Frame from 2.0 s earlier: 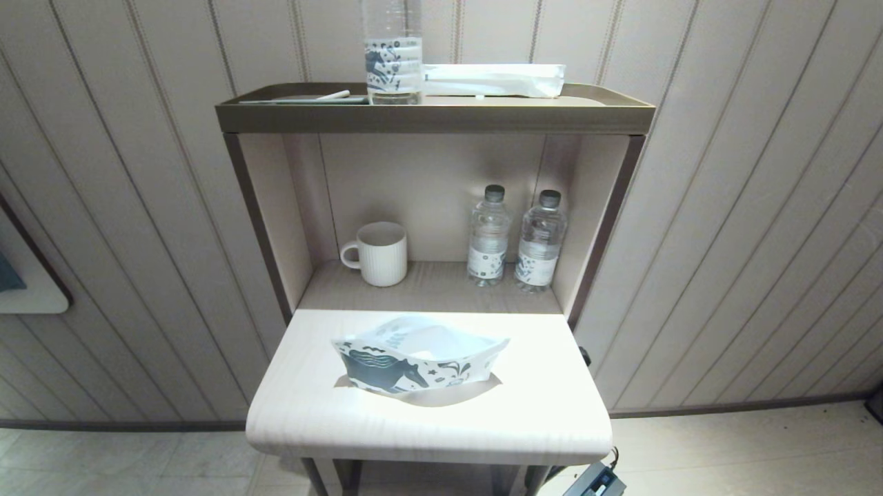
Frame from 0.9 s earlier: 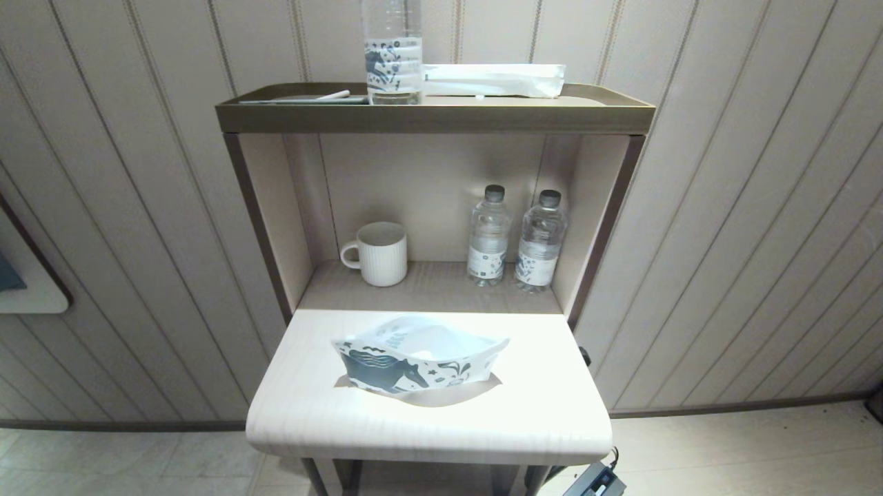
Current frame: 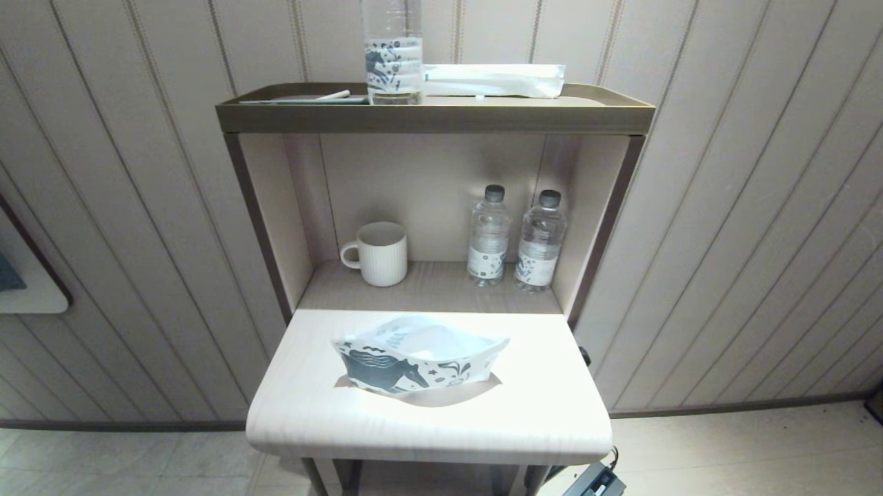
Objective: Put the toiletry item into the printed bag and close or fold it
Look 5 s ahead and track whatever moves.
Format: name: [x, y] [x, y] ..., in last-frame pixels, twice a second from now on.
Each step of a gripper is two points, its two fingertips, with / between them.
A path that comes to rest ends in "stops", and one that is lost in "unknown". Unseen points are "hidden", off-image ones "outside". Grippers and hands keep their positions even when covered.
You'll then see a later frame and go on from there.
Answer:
white zip bag with blue horse print: [419, 355] [419, 355] [419, 355] [419, 355] [419, 355] [419, 355] [419, 355] [421, 352] [425, 345] [428, 339] [477, 316]
robot's right gripper: outside [667, 412]/[668, 410] [590, 391]/[591, 390] [557, 380]/[563, 358] [523, 390]/[531, 348] [490, 390]/[499, 340] [470, 394]/[480, 339] [465, 398]/[475, 340] [467, 382]/[472, 352] [474, 363]/[475, 361] [519, 340]/[520, 338]

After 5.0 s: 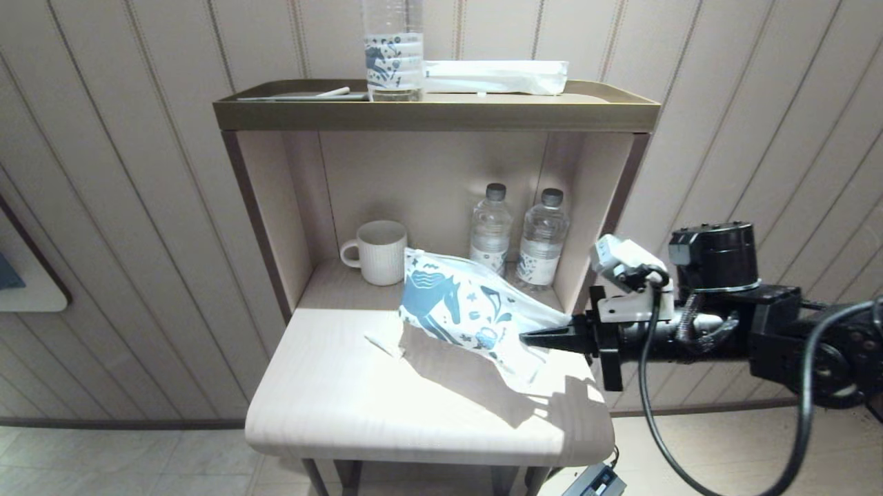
white zip bag with blue horse print: [477, 316] [559, 339] [650, 383] [660, 394] [669, 372] [632, 384] [587, 402] [538, 430] [433, 466] [373, 469] [334, 471]
robot's left gripper: outside outside outside outside outside outside [137, 406]/[132, 414] [201, 364]/[178, 416] [230, 358]/[175, 440] [247, 371]/[166, 479] [242, 377]/outside
robot's right gripper: [519, 340]/[520, 338] [627, 380]/[626, 377] [742, 451]/[741, 447] [734, 444]/[734, 441] [739, 419]/[738, 415] [702, 432]/[701, 428] [679, 469]/[676, 463] outside outside outside outside

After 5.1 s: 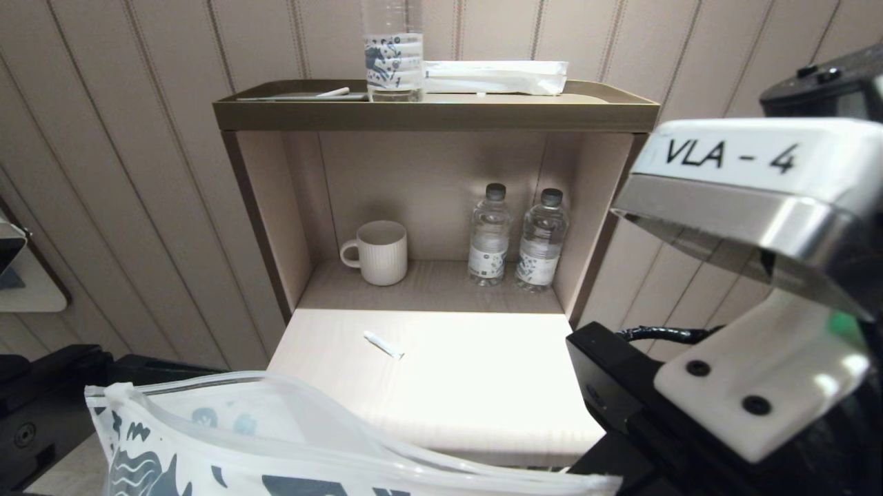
white zip bag with blue horse print: [324, 471] [302, 456] [285, 450] [272, 454] [267, 461] [264, 466] [265, 442] [264, 392] [249, 363] [235, 333] [232, 326]
robot's left gripper: [239, 381]/outside [228, 392]/outside [203, 420]/outside [157, 476]/[153, 481] [156, 485]/[153, 490] [157, 489]/[153, 494] [181, 453]/[178, 457] [197, 369]/[197, 371] [196, 334]/[196, 334] [186, 319]/[187, 320] [183, 323]/[184, 324]
robot's right gripper: outside outside outside outside outside outside/[386, 470] outside/[510, 388] [612, 382]/[596, 347] [557, 326]/[558, 326] [504, 372]/[506, 371] [430, 352]/[432, 351]

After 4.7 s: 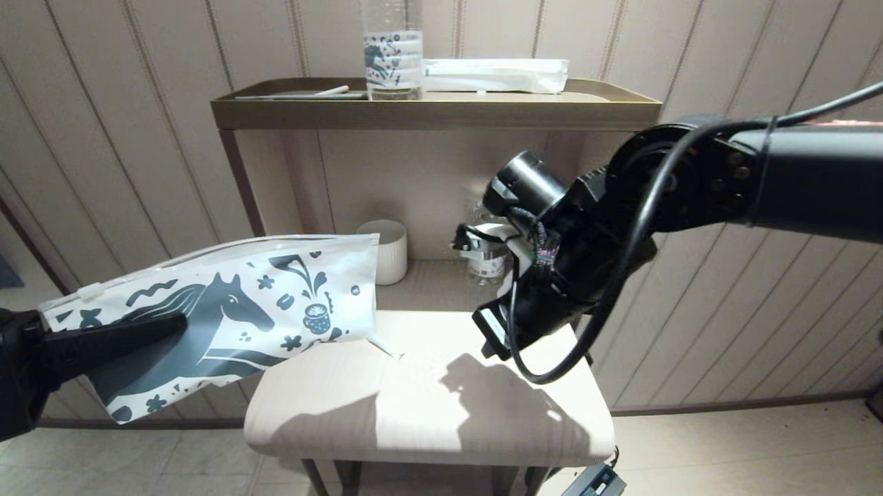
white zip bag with blue horse print: [228, 320] [236, 331] [244, 342] [251, 352] [251, 356] [251, 360] [252, 363] [254, 365] [255, 368] [259, 372] [263, 378]
robot's left gripper: [184, 318]/[184, 318] [187, 329]/[187, 330] [204, 347]/[204, 347] [213, 351]/[214, 352] [214, 355]/[214, 356] [211, 358]/[212, 359] [213, 364]/[213, 365] [214, 365]/[215, 366] [215, 366]/[216, 367] [211, 372]/[211, 373] [224, 380]/[224, 381]
robot's right gripper: [482, 360]/[484, 359] [408, 355]/[413, 352] [375, 347]/[413, 326] [371, 353]/[420, 326] [363, 350]/[416, 322] [362, 354]/[416, 324] [359, 355]/[415, 325] [367, 351]/[410, 328] [385, 338]/[387, 337] [386, 337]/[387, 336] [394, 341]/[396, 340]

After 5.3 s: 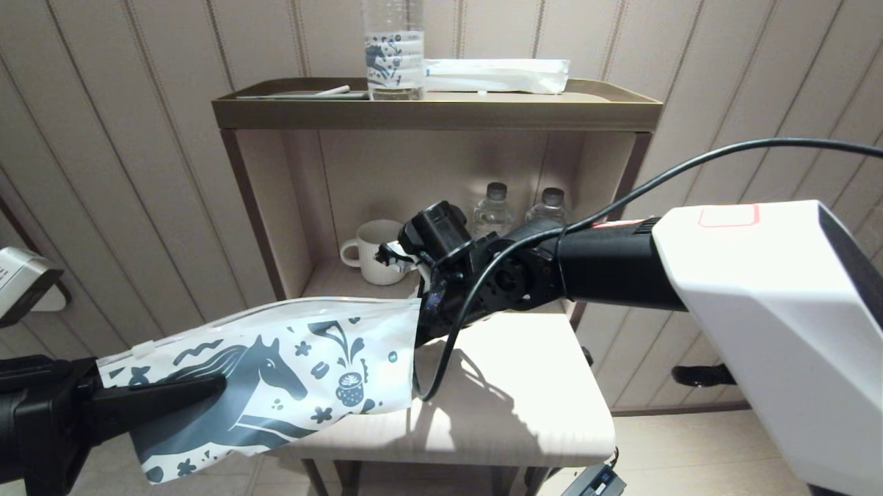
white zip bag with blue horse print: [265, 380] [260, 373] [256, 366] [256, 365] [256, 365] [257, 365] [258, 366] [259, 368] [264, 371] [285, 361] [307, 348]
small white toothpaste tube: hidden hidden hidden hidden hidden hidden hidden hidden [411, 335] [438, 319] [470, 302]
robot's left gripper: [225, 380]/[225, 381] [222, 376]/[222, 377] [216, 369]/[216, 370] [217, 364]/[217, 365] [218, 364]/[219, 365] [218, 364]/[218, 365] [218, 364]/[218, 365] [220, 367]/[220, 367] [223, 370]/[223, 371] [237, 372]/[238, 372] [270, 386]/[271, 388]
robot's right gripper: [391, 338]/[401, 332] [391, 370]/[430, 344] [379, 393]/[429, 358] [368, 394]/[420, 356] [365, 391]/[414, 356] [381, 385]/[403, 369] [388, 378]/[390, 377] [403, 378]/[405, 376] [429, 357]/[431, 355] [469, 345]/[471, 344] [491, 326]/[492, 325]

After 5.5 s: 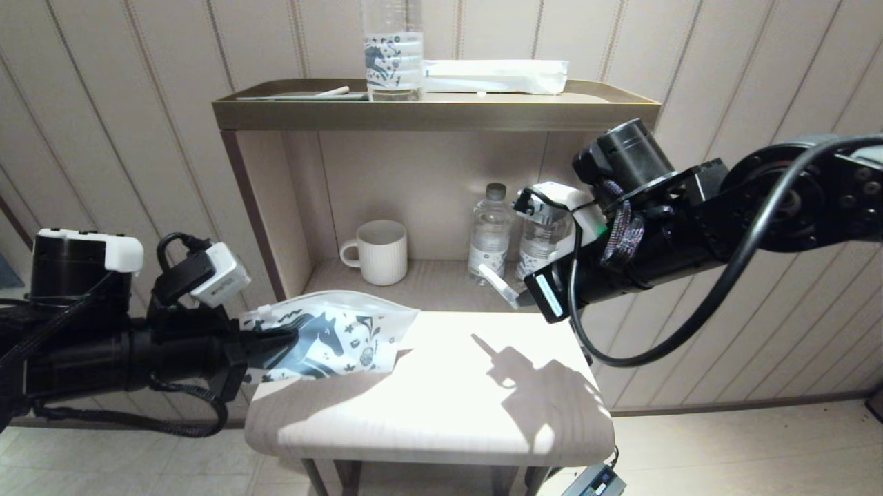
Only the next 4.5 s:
white zip bag with blue horse print: [328, 336] [391, 298] [402, 318] [401, 308] [399, 300] [393, 307] [389, 313] [386, 317] stops
small white toothpaste tube: [499, 285] [500, 307] [535, 402] [532, 404] [528, 405] [528, 405] [528, 405] hidden hidden hidden
robot's left gripper: [297, 330]/[298, 331] [373, 290]/[374, 292] [390, 308]/[390, 309] [388, 288]/[388, 290] [381, 293]/[382, 294] [372, 300]/[372, 302] [369, 303]/[370, 305] [368, 312]/[368, 314] [367, 311]/[367, 312] [363, 306]/[364, 308]
robot's right gripper: [517, 304]/[518, 303] [519, 300]/[521, 299] [536, 299]/[538, 298] [572, 322]/[573, 321] [601, 406]/[624, 372] [541, 432]/[580, 383] [518, 430]/[561, 381] [506, 429]/[550, 379] [501, 422]/[545, 373] [518, 407]/[533, 391]

